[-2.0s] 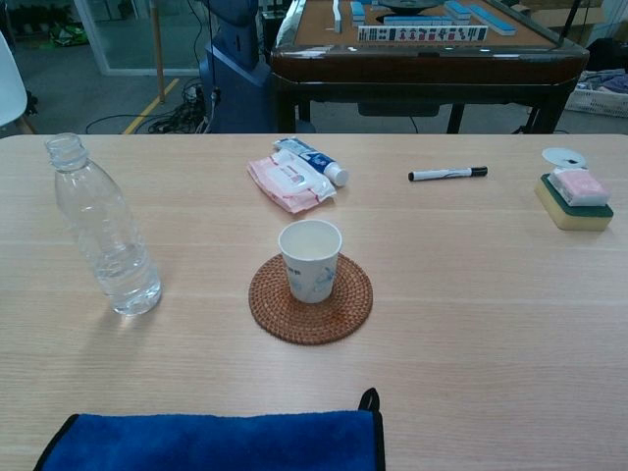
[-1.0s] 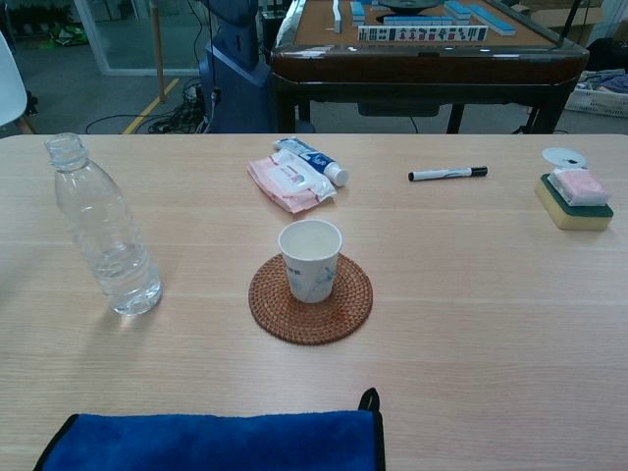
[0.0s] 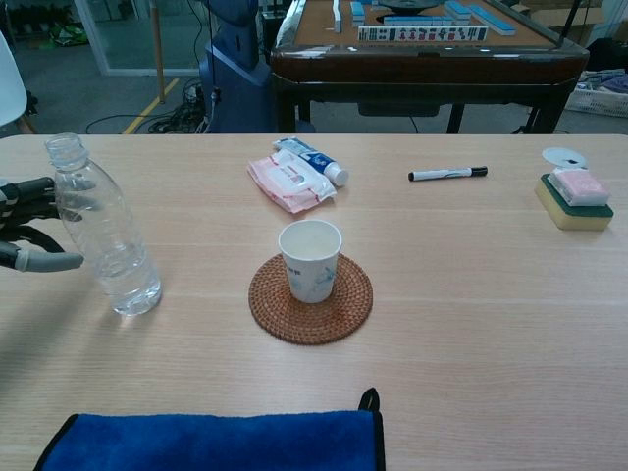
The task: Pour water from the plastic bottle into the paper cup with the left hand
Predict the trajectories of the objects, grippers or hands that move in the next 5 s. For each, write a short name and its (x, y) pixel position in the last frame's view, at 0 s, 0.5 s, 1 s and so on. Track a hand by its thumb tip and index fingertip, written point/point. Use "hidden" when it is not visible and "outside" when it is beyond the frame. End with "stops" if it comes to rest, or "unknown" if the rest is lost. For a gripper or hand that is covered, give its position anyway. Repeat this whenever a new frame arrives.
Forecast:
clear plastic bottle: (104, 228) (106, 228) (112, 229) (120, 230) (130, 230) (140, 230) (150, 222) (170, 204) (194, 191) (206, 197) (205, 213)
left robot hand: (81, 259)/(94, 184) (112, 261)/(127, 199) (135, 264)/(146, 207) (151, 265)/(159, 215) (167, 266)/(167, 226) (178, 268)/(173, 234) (187, 263)/(181, 228) (201, 248)/(194, 208) (215, 236)/(211, 191) (215, 241)/(220, 193) (202, 252)/(212, 201)

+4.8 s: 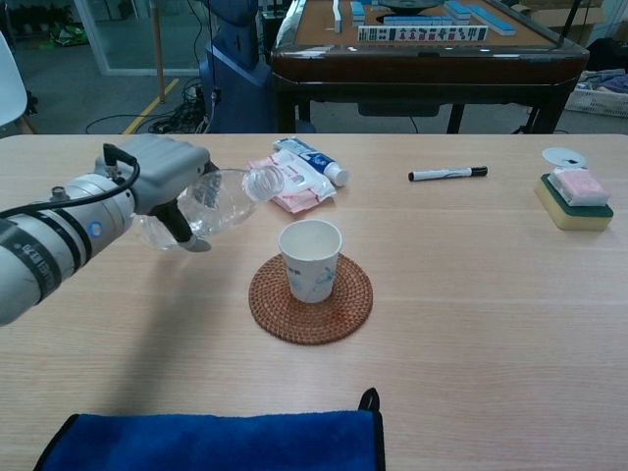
clear plastic bottle: (205, 207) (204, 221) (203, 218) (203, 214) (203, 212) (204, 210) (206, 206) (207, 201) (205, 197) (201, 193) (201, 190)
left robot hand: (209, 247)/(218, 198) (192, 258)/(204, 206) (185, 255)/(201, 203) (181, 251)/(200, 200) (178, 249)/(200, 198) (177, 247)/(201, 196) (179, 244)/(203, 193) (181, 239)/(207, 188) (181, 236)/(208, 184) (178, 232)/(206, 180) (178, 228)/(207, 177)

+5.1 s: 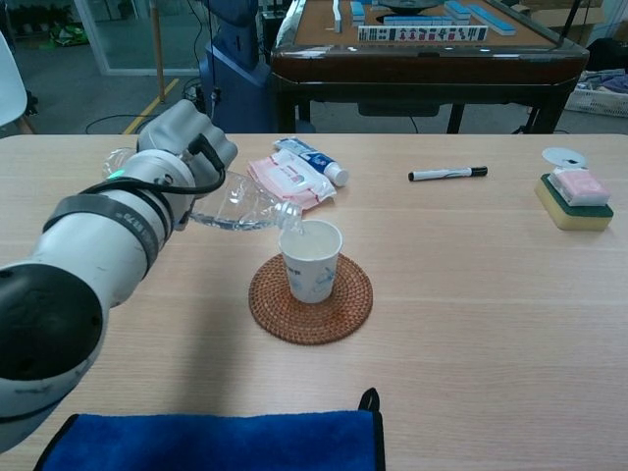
clear plastic bottle: (201, 189) (203, 194) (205, 202) (212, 206) (218, 216) (199, 206) (151, 187) (130, 164) (96, 163) (83, 173) (85, 178)
left robot hand: (179, 228)/(207, 177) (180, 232)/(209, 182) (184, 240)/(210, 190) (192, 243)/(215, 193) (203, 257)/(220, 203) (197, 245)/(199, 192) (174, 227)/(157, 180) (163, 200)/(140, 165) (138, 192)/(116, 167) (129, 196)/(106, 178) (132, 201)/(108, 183)

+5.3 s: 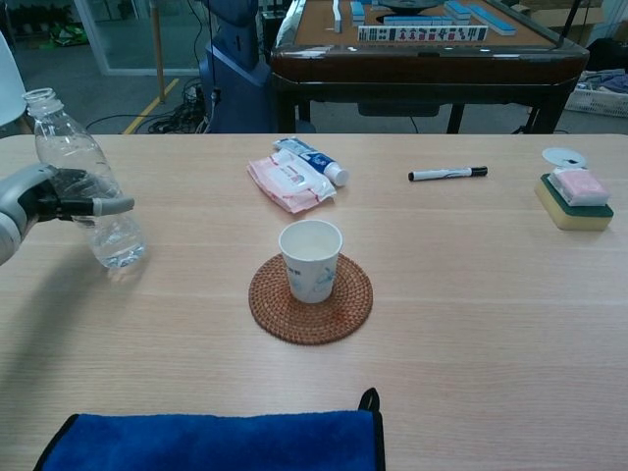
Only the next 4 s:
clear plastic bottle: (85, 181) (88, 190) (93, 194) (93, 195) (97, 196) stops
left robot hand: (133, 203)/(110, 185) (134, 212)/(112, 193) (137, 218)/(117, 197) (134, 218)/(115, 193) (134, 222)/(113, 185) (124, 232)/(104, 177) (83, 247)/(74, 179) outside outside

